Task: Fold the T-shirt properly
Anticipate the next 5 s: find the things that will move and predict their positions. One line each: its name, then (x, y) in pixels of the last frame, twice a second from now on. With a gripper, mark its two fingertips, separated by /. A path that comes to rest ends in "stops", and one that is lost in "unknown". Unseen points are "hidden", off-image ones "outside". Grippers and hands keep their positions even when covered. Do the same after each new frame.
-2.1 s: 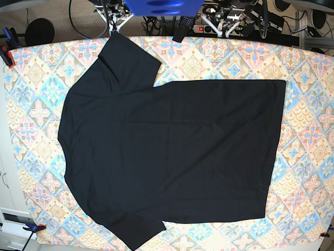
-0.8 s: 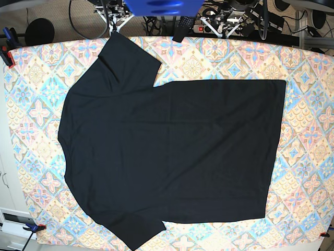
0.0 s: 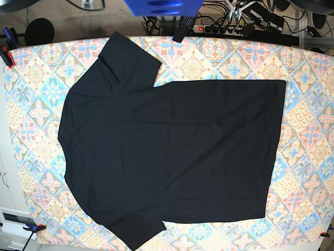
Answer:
black T-shirt: (164, 146) (164, 146) (164, 146) (164, 146) (164, 146) (164, 146) (164, 146) (164, 146) (164, 146) (163, 144) (159, 130)
robot's left gripper: outside (240, 1)/(239, 1) (251, 42)/(250, 42) (261, 64)/(255, 68) (268, 74)/(265, 80) (265, 84)/(263, 90) (264, 87)/(264, 88) (263, 87)/(263, 88) (263, 87)/(263, 88) (263, 84)/(263, 84) (266, 62)/(266, 62)
robot's right gripper: outside outside (45, 22)/(44, 22) (65, 45)/(65, 45) (68, 51)/(68, 51) (68, 52)/(67, 51) (79, 67)/(70, 62) (105, 47)/(97, 43) (112, 54)/(105, 49) (124, 57)/(121, 55) (99, 36)/(98, 35)

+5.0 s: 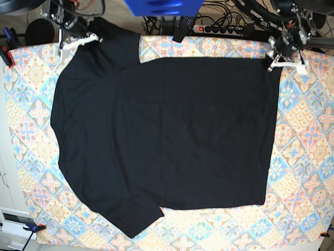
black T-shirt: (159, 130) (160, 120) (160, 131) (161, 142) (161, 146) (161, 146) (161, 146) (160, 146) (160, 146) (160, 145) (163, 137)
robot's left gripper: (265, 64)/(265, 64) (270, 66)/(269, 67) (268, 112)/(267, 113) (264, 133)/(264, 133) (263, 118)/(258, 127) (264, 98)/(260, 107) (262, 98)/(258, 107) (255, 110)/(254, 110) (255, 109)/(255, 110) (255, 108)/(255, 109) (257, 82)/(257, 82)
robot's right gripper: (99, 37)/(99, 37) (97, 37)/(96, 37) (91, 102)/(91, 102) (98, 119)/(98, 119) (91, 126)/(82, 120) (83, 98)/(74, 92) (83, 99)/(74, 93) (74, 90)/(67, 82) (75, 92)/(71, 83) (74, 99)/(72, 93) (63, 67)/(62, 64)

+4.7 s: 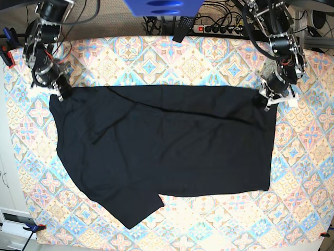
black T-shirt: (160, 144) (165, 132) (166, 131) (166, 131) (166, 130) (161, 115) (160, 107) stops
robot's left gripper: (254, 101)/(254, 101) (259, 78)/(258, 79) (261, 82)/(260, 83) (260, 82)/(260, 83) (260, 82)/(260, 83) (257, 74)/(257, 75) (260, 67)/(259, 67) (259, 63)/(257, 66) (268, 46)/(263, 52) (294, 87)/(288, 93) (291, 136)/(284, 143)
robot's right gripper: (75, 88)/(74, 85) (61, 64)/(60, 61) (63, 75)/(59, 64) (76, 88)/(71, 77) (81, 84)/(80, 84) (70, 61)/(70, 60) (71, 52)/(71, 51) (70, 53)/(68, 48) (63, 50)/(57, 40) (43, 70)/(37, 60) (60, 104)/(50, 98)

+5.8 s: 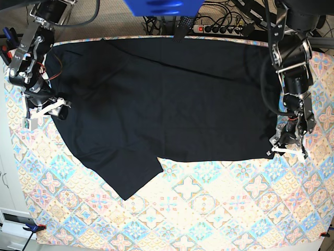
black T-shirt: (160, 106) (160, 106) (160, 105) (159, 103) (158, 102) (158, 101) (157, 98) (157, 94) (157, 88) (158, 81) (158, 78)
robot's left gripper: (280, 141)/(273, 148) (266, 143)/(258, 149) (255, 140)/(255, 140) (263, 133)/(262, 134) (258, 121)/(258, 121) (258, 117)/(257, 117) (258, 117)/(257, 117) (265, 113)/(264, 113) (274, 109)/(273, 109) (276, 97)/(275, 97) (271, 87)/(270, 87)
robot's right gripper: (69, 110)/(57, 106) (69, 109)/(57, 106) (77, 114)/(64, 111) (85, 140)/(70, 138) (78, 145)/(62, 144) (83, 138)/(67, 139) (88, 135)/(85, 135) (78, 131)/(75, 132) (60, 119)/(58, 120) (57, 97)/(54, 98) (54, 89)/(51, 89)

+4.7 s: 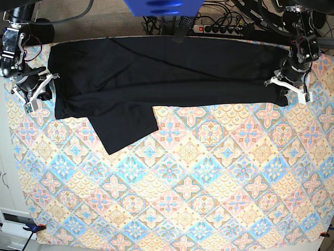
black T-shirt: (158, 78) (158, 78) (158, 78) (158, 78) (158, 78) (158, 78) (158, 78) (160, 76) (164, 74) stops
robot's left gripper: (276, 92)/(275, 92) (269, 83)/(268, 83) (287, 86)/(278, 90) (281, 94)/(274, 99) (277, 97)/(269, 101) (277, 97)/(269, 101) (277, 97)/(269, 102) (277, 97)/(269, 101) (277, 97)/(269, 101) (284, 95)/(276, 99) (296, 78)/(286, 79)
robot's right gripper: (52, 92)/(50, 93) (54, 95)/(52, 96) (47, 105)/(34, 110) (83, 127)/(71, 136) (107, 125)/(95, 132) (107, 123)/(96, 128) (107, 124)/(106, 125) (81, 106)/(80, 106) (75, 70)/(74, 70) (53, 79)/(41, 83) (79, 78)/(67, 84)

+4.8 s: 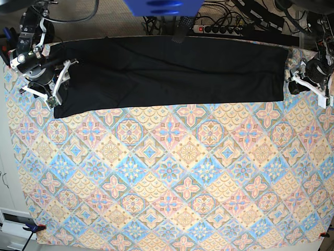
robot's left gripper: (298, 86)/(288, 88) (286, 76)/(276, 76) (267, 72)/(259, 71) (273, 80)/(272, 81) (303, 100)/(302, 100) (242, 94)/(240, 94) (214, 87)/(213, 86) (238, 91)/(224, 87) (216, 73)/(208, 70) (221, 79)/(215, 76) (245, 90)/(239, 87)
robot's right gripper: (66, 80)/(54, 85) (77, 82)/(65, 88) (76, 84)/(64, 90) (76, 84)/(64, 89) (77, 84)/(65, 90) (70, 85)/(58, 91) (62, 86)/(50, 90) (56, 87)/(44, 92) (55, 87)/(43, 92) (56, 81)/(44, 86) (75, 80)/(64, 84)

